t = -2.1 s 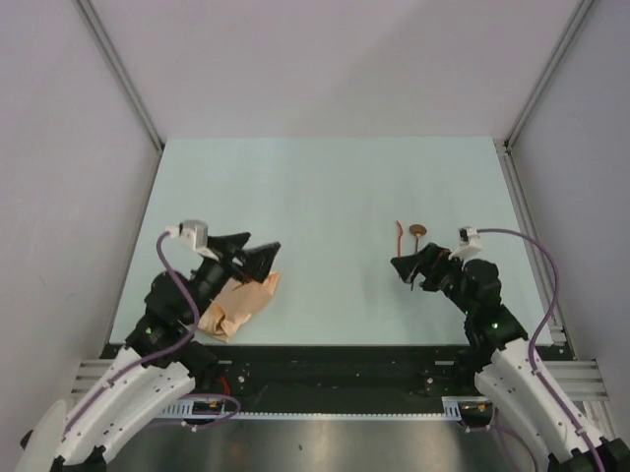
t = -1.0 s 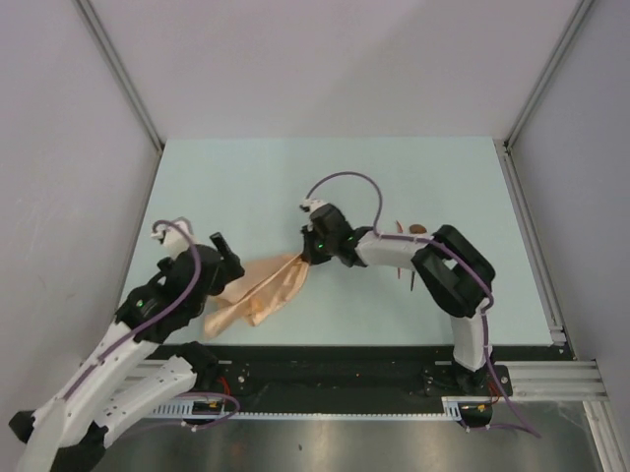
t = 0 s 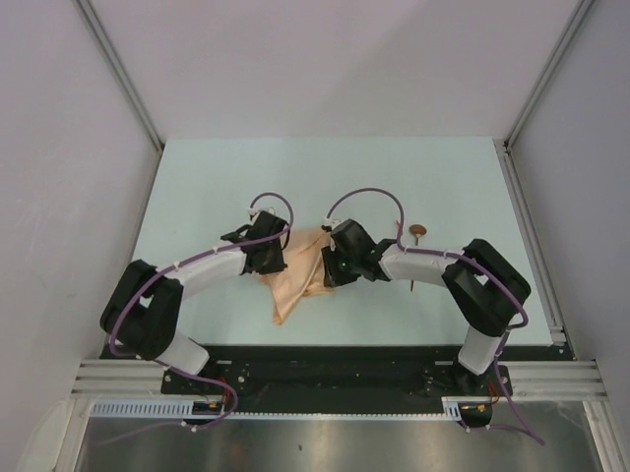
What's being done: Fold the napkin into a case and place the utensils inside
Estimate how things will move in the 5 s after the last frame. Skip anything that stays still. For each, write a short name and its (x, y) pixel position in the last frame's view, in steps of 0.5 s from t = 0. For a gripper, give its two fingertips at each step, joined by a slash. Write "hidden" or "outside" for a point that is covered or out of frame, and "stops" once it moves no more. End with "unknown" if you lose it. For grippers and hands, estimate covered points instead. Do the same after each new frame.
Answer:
orange cloth napkin: (299, 268) (284, 243) (291, 252) (289, 256) (288, 256) (288, 256) (287, 254) (287, 252) (286, 250) (281, 243) (280, 227)
robot's left gripper: (277, 268)/(280, 267) (224, 216)/(224, 216) (200, 213)/(205, 210) (209, 261)/(239, 243) (215, 315)/(236, 297) (233, 302)/(233, 302) (226, 260)/(226, 260) (233, 238)/(233, 238) (230, 259)/(230, 259) (225, 211)/(225, 211) (231, 151)/(231, 151)
robot's right gripper: (326, 282)/(332, 280) (355, 246)/(355, 246) (368, 208)/(375, 209) (354, 238)/(380, 237) (375, 252)/(394, 251) (383, 255)/(384, 255) (372, 239)/(372, 239) (364, 255)/(383, 254) (371, 262)/(371, 262) (357, 220)/(357, 220) (353, 171)/(353, 171)

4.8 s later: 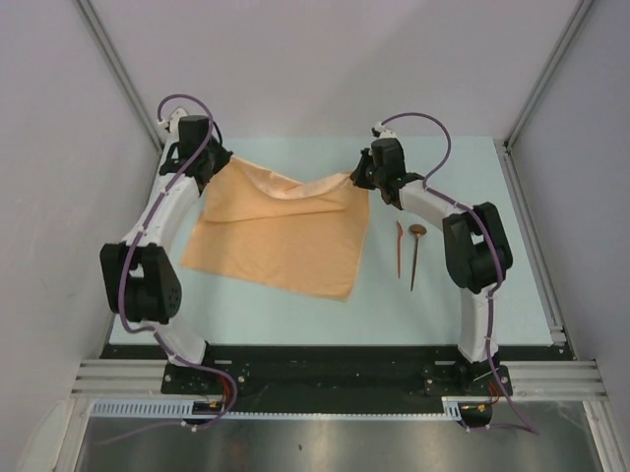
orange cloth napkin: (280, 230) (280, 221) (280, 215) (281, 214) (281, 214) (285, 216) (297, 220) (297, 220) (297, 220) (296, 223) (294, 230)
robot's left gripper: (225, 156)/(225, 156) (242, 132)/(243, 131) (208, 145)/(224, 129) (246, 239)/(264, 228) (230, 244)/(251, 233) (195, 249)/(217, 236) (194, 299)/(205, 287) (196, 295)/(207, 282) (199, 290)/(207, 280) (202, 277)/(202, 277) (194, 260)/(194, 260)
robot's right gripper: (352, 177)/(352, 177) (347, 161)/(349, 162) (350, 161)/(372, 171) (329, 239)/(356, 239) (347, 269)/(368, 274) (365, 281)/(365, 281) (379, 280)/(380, 280) (376, 280)/(376, 280) (378, 280)/(378, 280) (380, 282)/(380, 282) (378, 276)/(378, 276)

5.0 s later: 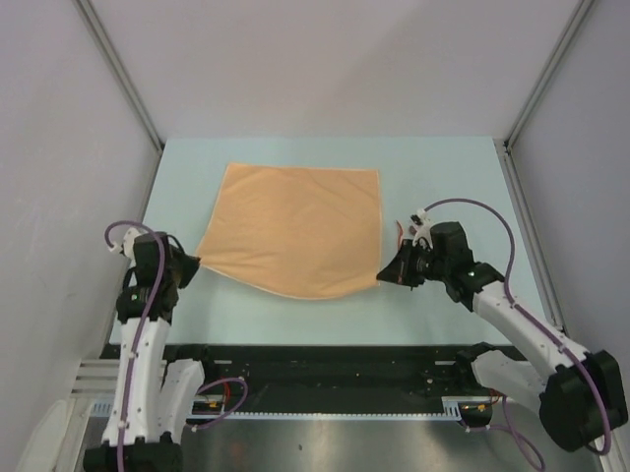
orange cloth napkin: (294, 230) (269, 241) (268, 256) (298, 253) (307, 229) (307, 243) (307, 248) (306, 251) stops
robot's left gripper: (194, 260)/(194, 260) (132, 207)/(132, 207) (135, 138)/(135, 138) (217, 159)/(217, 159) (226, 165)/(226, 165) (222, 214)/(222, 214) (217, 268)/(217, 268) (215, 281)/(215, 281) (216, 287)/(216, 287) (216, 291)/(216, 291) (217, 296)/(217, 296)
robot's right gripper: (378, 276)/(378, 276) (404, 239)/(404, 239) (406, 183)/(406, 183) (385, 172)/(385, 172) (377, 163)/(377, 163) (383, 204)/(383, 204) (392, 251)/(392, 251) (393, 269)/(393, 269) (395, 272)/(395, 272) (397, 277)/(397, 277) (397, 278)/(397, 278)

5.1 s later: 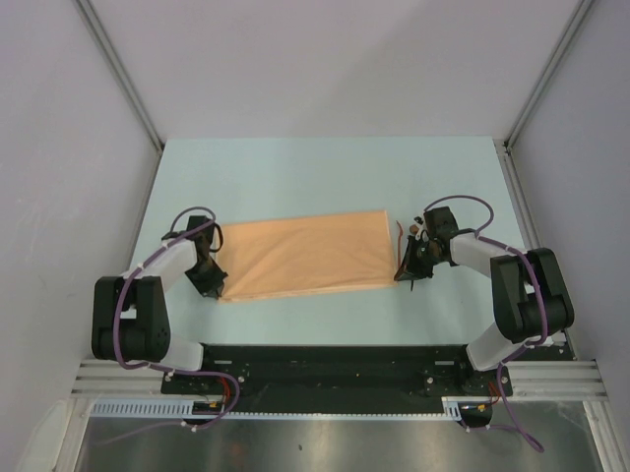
robot's left gripper: (217, 296)/(217, 296) (216, 299)/(216, 299) (212, 307)/(217, 302) (211, 289)/(219, 281) (225, 299)/(227, 297) (221, 299)/(222, 299) (215, 289)/(224, 279) (239, 268)/(249, 262) (254, 264)/(265, 260) (299, 262)/(309, 258) (330, 255)/(339, 251)
robot's right gripper: (397, 278)/(397, 278) (396, 277)/(396, 277) (396, 277)/(396, 277) (388, 247)/(404, 251) (382, 274)/(387, 275) (386, 280)/(390, 281) (377, 235)/(392, 236) (380, 252)/(394, 251) (384, 246)/(385, 246) (387, 244)/(387, 244) (391, 226)/(391, 226)

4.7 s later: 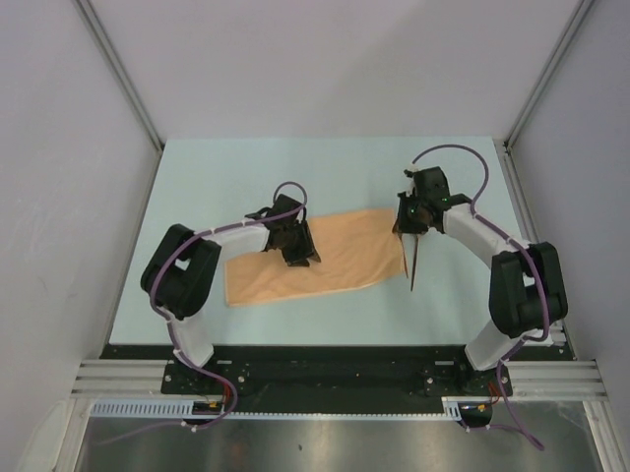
orange cloth napkin: (314, 257) (305, 258) (302, 259) (290, 261) (277, 263) (273, 264) stops
robot's left gripper: (310, 264)/(319, 260) (329, 258)/(338, 254) (291, 247)/(303, 243) (255, 253)/(266, 247) (226, 260)/(236, 252) (223, 271)/(233, 263) (220, 275)/(230, 266) (213, 276)/(223, 267) stops
robot's right gripper: (394, 230)/(394, 230) (384, 226)/(384, 226) (357, 227)/(357, 227) (314, 226)/(314, 226) (264, 242)/(264, 242) (251, 242)/(251, 242) (243, 248)/(243, 248) (240, 249)/(240, 249) (238, 252)/(238, 252) (234, 255)/(234, 255) (232, 257)/(233, 257)

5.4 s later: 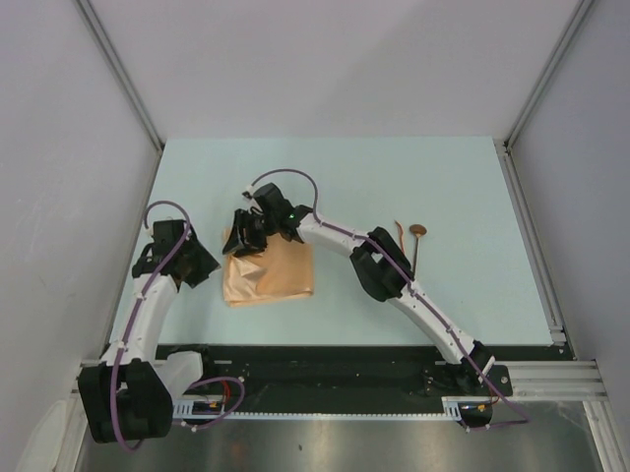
robot's left gripper: (207, 275)/(217, 266) (234, 249)/(241, 245) (233, 248)/(240, 243) (221, 249)/(233, 242) (238, 257)/(251, 250) (231, 266)/(248, 256) (212, 286)/(226, 275) (219, 303)/(229, 292) (223, 299)/(226, 295) (228, 293)/(228, 293) (229, 305)/(231, 304)
robot's right gripper: (225, 252)/(236, 255) (269, 223)/(281, 226) (269, 256)/(270, 256) (240, 235)/(241, 235) (287, 239)/(305, 241) (298, 284)/(319, 284) (301, 284)/(315, 285) (302, 285)/(314, 286) (304, 287)/(315, 288) (311, 287)/(315, 287) (316, 286)/(317, 287)

